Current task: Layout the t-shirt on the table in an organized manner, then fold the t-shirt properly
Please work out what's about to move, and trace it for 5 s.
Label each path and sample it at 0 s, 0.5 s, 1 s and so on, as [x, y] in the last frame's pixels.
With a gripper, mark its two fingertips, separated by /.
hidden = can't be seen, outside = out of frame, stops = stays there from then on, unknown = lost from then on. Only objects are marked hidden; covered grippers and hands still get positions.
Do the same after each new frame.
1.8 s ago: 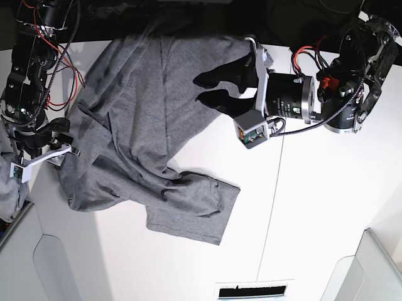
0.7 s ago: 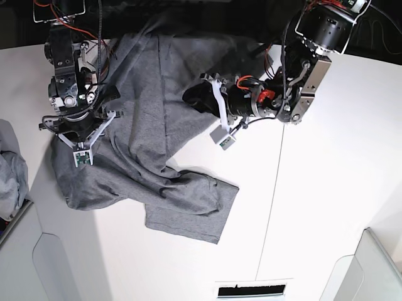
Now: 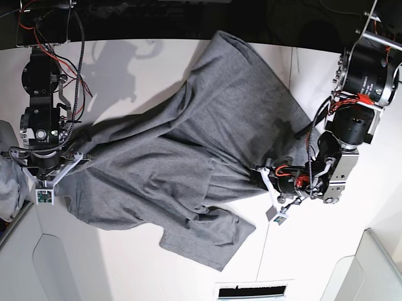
grey t-shirt: [188, 150] [192, 150] [197, 150] [200, 149] [200, 149] [200, 149] [200, 150] [199, 150] [191, 147] [185, 148] [183, 149]
robot's left gripper: [257, 183]/[246, 178] [252, 177]/[242, 173] [272, 160]/[264, 153] [252, 76]/[243, 58] [246, 85]/[234, 70] [232, 71]/[221, 55] [200, 55]/[199, 54] [195, 47]/[195, 46] [234, 102]/[233, 100] [273, 115]/[272, 115] [302, 147]/[300, 147]
robot's right gripper: [51, 185]/[49, 184] [41, 143]/[18, 135] [103, 163]/[79, 159] [101, 173]/[78, 168] [99, 171]/[76, 167] [99, 171]/[77, 167] [100, 171]/[77, 167] [81, 203]/[60, 197] [101, 198]/[101, 198] [78, 179]/[78, 179] [70, 170]/[70, 170]

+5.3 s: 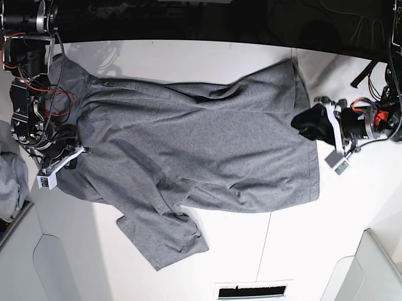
grey t-shirt: [183, 149] [183, 149] [183, 149] [183, 149] [183, 149] [183, 149] [184, 149] [185, 146] [190, 138] stops
robot's left gripper: [298, 136]/[288, 126] [291, 116]/[278, 103] [283, 110]/[275, 103] [278, 98]/[277, 97] [274, 80]/[274, 79] [291, 109]/[277, 97] [277, 92]/[276, 92] [271, 50]/[270, 50] [272, 28]/[266, 17] [309, 132]/[301, 124] [300, 142]/[294, 139]
robot's right gripper: [76, 172]/[76, 172] [76, 172]/[76, 172] [76, 172]/[76, 172] [79, 172]/[79, 172] [79, 172]/[79, 172] [79, 172]/[79, 172] [79, 172]/[79, 172] [79, 172]/[79, 172] [78, 177]/[78, 177] [65, 189]/[65, 189] [55, 135]/[55, 135]

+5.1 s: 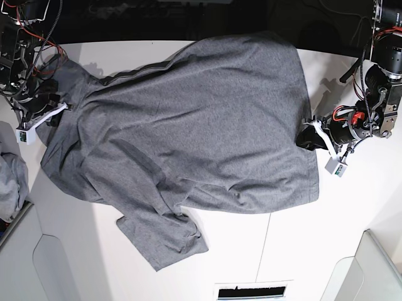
grey t-shirt: [187, 136] [186, 132] [187, 127] [190, 124] [193, 121] [196, 118] [199, 114] [198, 113] [196, 112] [197, 110] [198, 109]
robot's left gripper: [299, 142]/[293, 139] [320, 135]/[314, 132] [324, 170]/[317, 167] [302, 163]/[295, 162] [325, 142]/[318, 141] [320, 154]/[315, 152] [272, 175]/[266, 172] [212, 145]/[206, 139] [221, 144]/[214, 139] [222, 149]/[215, 144] [213, 168]/[206, 163]
robot's right gripper: [57, 127]/[57, 127] [56, 96]/[56, 96] [40, 170]/[40, 170] [84, 165]/[84, 165] [69, 149]/[69, 149] [48, 140]/[48, 140] [95, 196]/[82, 193] [136, 192]/[118, 190] [127, 216]/[125, 216] [135, 167]/[125, 168] [114, 198]/[96, 196]

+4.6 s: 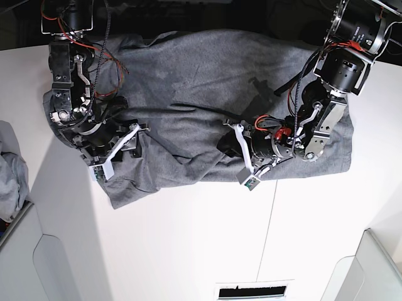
grey t-shirt: [198, 109] [198, 109] [198, 109] [198, 109] [198, 109] [198, 109] [198, 109] [202, 113] [206, 116] [203, 116] [201, 115]
robot's left gripper: [221, 149]/[215, 144] [209, 179]/[203, 173] [212, 179]/[206, 174] [211, 155]/[204, 151] [212, 150]/[206, 145] [213, 149]/[207, 144] [213, 149]/[207, 144] stops
robot's right gripper: [138, 162]/[120, 164] [114, 196]/[95, 194] [119, 187]/[102, 183] [132, 196]/[124, 195] [182, 251]/[181, 251] [131, 190]/[112, 188] [131, 180]/[117, 178] [153, 205]/[152, 205] [218, 243]/[217, 243] [120, 217]/[119, 217] [87, 180]/[72, 174]

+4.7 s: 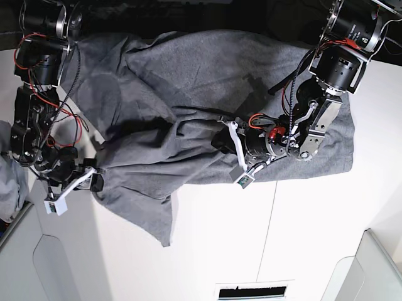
grey t-shirt: [201, 115] [201, 115] [200, 115] [200, 115] [197, 115] [195, 115] [195, 115] [195, 115] [189, 115] [176, 113] [169, 116]
robot's left gripper: [215, 146]/[208, 141] [211, 148]/[205, 143] [200, 162]/[194, 156] [200, 148]/[193, 142] [233, 144]/[227, 138] [239, 144]/[233, 139] [213, 186]/[207, 179] [162, 215]/[151, 207] [141, 195]/[129, 188] [158, 181]/[147, 174] [209, 174]/[198, 169]
robot's right gripper: [102, 196]/[89, 195] [103, 175]/[87, 171] [121, 145]/[104, 143] [143, 172]/[135, 170] [92, 172]/[92, 172] [60, 166]/[46, 160] [85, 131]/[76, 128] [75, 98]/[75, 98] [67, 88]/[67, 88] [32, 88]/[32, 87] [37, 85]/[37, 85]

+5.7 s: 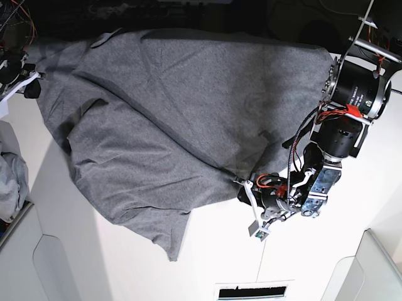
grey t-shirt: [173, 123] [176, 123] [182, 123] [187, 122] [186, 121] [191, 120] [187, 117] [174, 114] [160, 112] stops
robot's left gripper: [246, 203]/[234, 197] [170, 189]/[160, 181] [160, 166]/[148, 157] [190, 182]/[179, 174] [174, 186]/[164, 177] [223, 170]/[213, 162] [196, 153]/[186, 145] [182, 150]/[172, 142] [172, 146]/[163, 139] [196, 214]/[184, 207] [171, 196]/[158, 191]
robot's right gripper: [35, 99]/[35, 99] [38, 131]/[37, 131] [59, 118]/[59, 118] [55, 95]/[55, 95] [52, 156]/[52, 156] [106, 196]/[105, 196] [118, 159]/[118, 159] [109, 143]/[109, 143] [125, 140]/[125, 141] [130, 116]/[130, 116] [132, 112]/[131, 112]

